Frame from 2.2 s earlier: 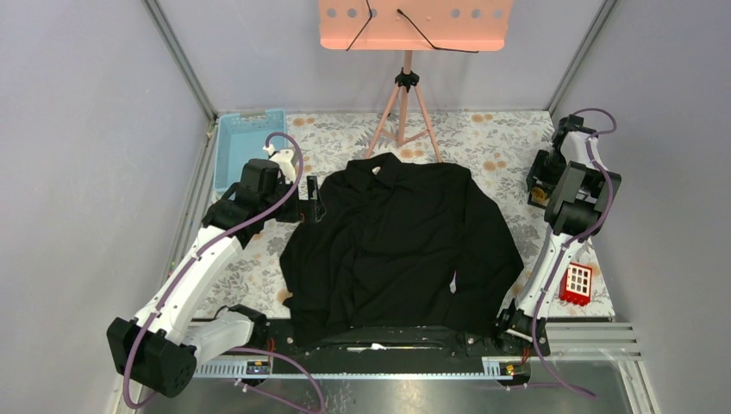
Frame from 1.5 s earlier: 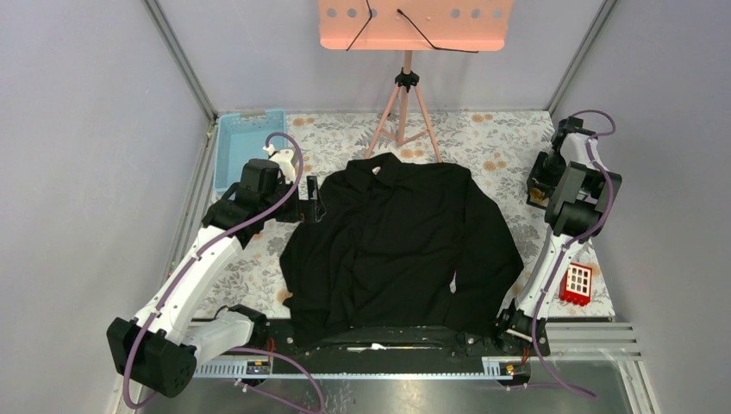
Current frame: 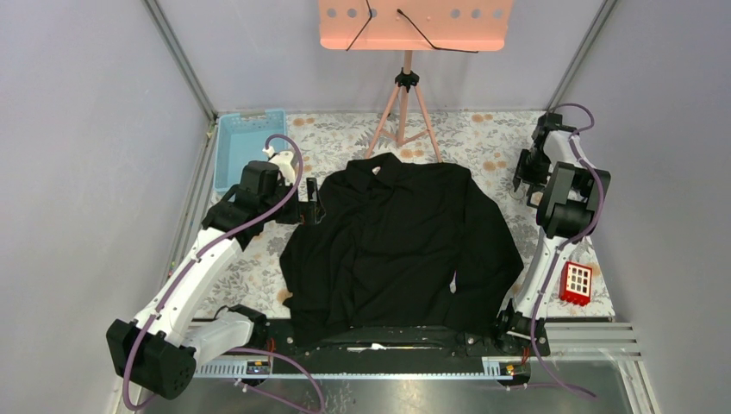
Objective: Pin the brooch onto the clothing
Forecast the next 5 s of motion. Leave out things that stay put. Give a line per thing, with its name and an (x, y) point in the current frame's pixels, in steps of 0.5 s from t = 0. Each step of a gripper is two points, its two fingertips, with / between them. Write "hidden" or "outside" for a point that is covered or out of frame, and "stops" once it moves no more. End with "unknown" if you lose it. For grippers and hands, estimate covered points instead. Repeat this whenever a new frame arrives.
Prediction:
robot's left gripper: (292, 209)/(324, 211) (293, 210)/(324, 212) (293, 211)/(325, 213) (294, 209)/(325, 211) (294, 211)/(325, 213) (294, 211)/(325, 213) (294, 211)/(325, 213) (294, 211)/(325, 213) (293, 211)/(325, 213) (322, 209)/(353, 215) (419, 186)/(447, 199)
robot's right gripper: (517, 191)/(528, 194) (518, 189)/(528, 191) (516, 190)/(527, 191) (511, 172)/(524, 176) (502, 187)/(512, 191) (508, 187)/(515, 189) (496, 191)/(514, 198) (491, 173)/(512, 188) (493, 175)/(515, 191) (500, 165)/(526, 179) (518, 177)/(548, 193)

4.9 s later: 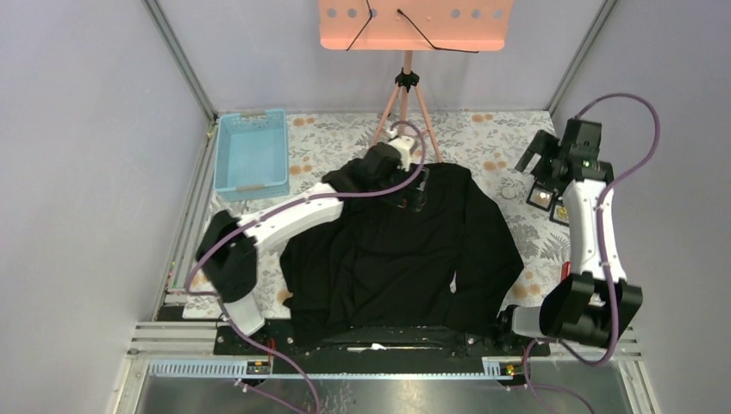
robot's left gripper: (394, 188)/(424, 199) (444, 196)/(471, 209) (406, 213)/(433, 223) (403, 216)/(429, 225) stops
robot's right gripper: (520, 168)/(550, 184) (512, 180)/(538, 198) (493, 178)/(512, 200) (485, 164)/(500, 185) (501, 151)/(519, 172) (503, 166)/(523, 186) (505, 163)/(527, 182) (501, 174)/(522, 191) (498, 178)/(520, 196) (470, 167)/(493, 181) (475, 167)/(499, 179)

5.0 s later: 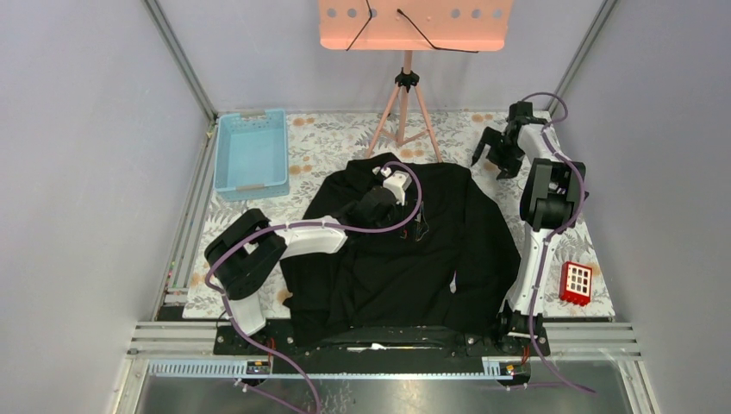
robot's right gripper: (474, 165)/(498, 177) (486, 171)/(511, 182) (500, 170)/(525, 183) (507, 167)/(532, 178) (512, 177)/(537, 191) (488, 161)/(511, 175) (494, 166)/(517, 181) (497, 164)/(519, 180) (497, 166)/(520, 181) (501, 168)/(524, 184) (505, 170)/(527, 183)

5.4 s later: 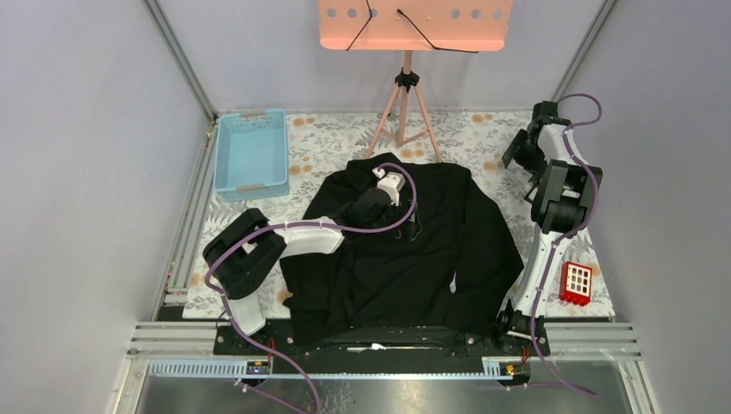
robot's right gripper: (508, 168)/(530, 180) (513, 173)/(535, 183) (515, 173)/(538, 182) (516, 168)/(536, 174) (507, 174)/(526, 181) (500, 172)/(523, 183) (497, 167)/(520, 179) (496, 165)/(518, 178) (497, 155)/(519, 168) stops

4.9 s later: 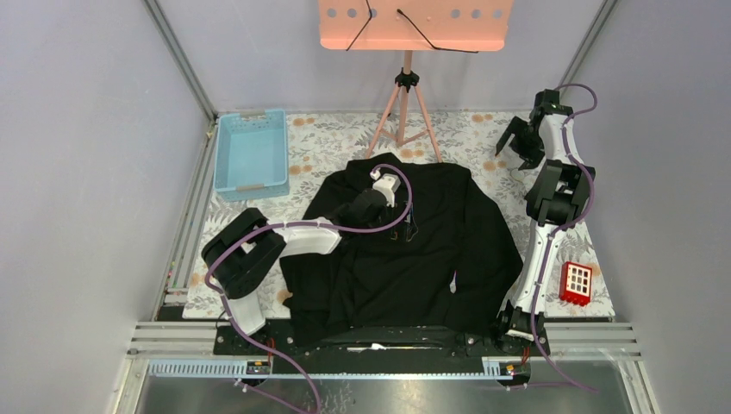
robot's right gripper: (497, 155)/(519, 168) (494, 161)/(517, 176) (492, 163)/(516, 178) (487, 169)/(511, 182) (482, 173)/(506, 186) (479, 187)/(505, 199) (490, 180)/(518, 191) (507, 178)/(534, 193) (501, 175)/(520, 184) (508, 191)/(518, 200) (509, 193)/(515, 203)

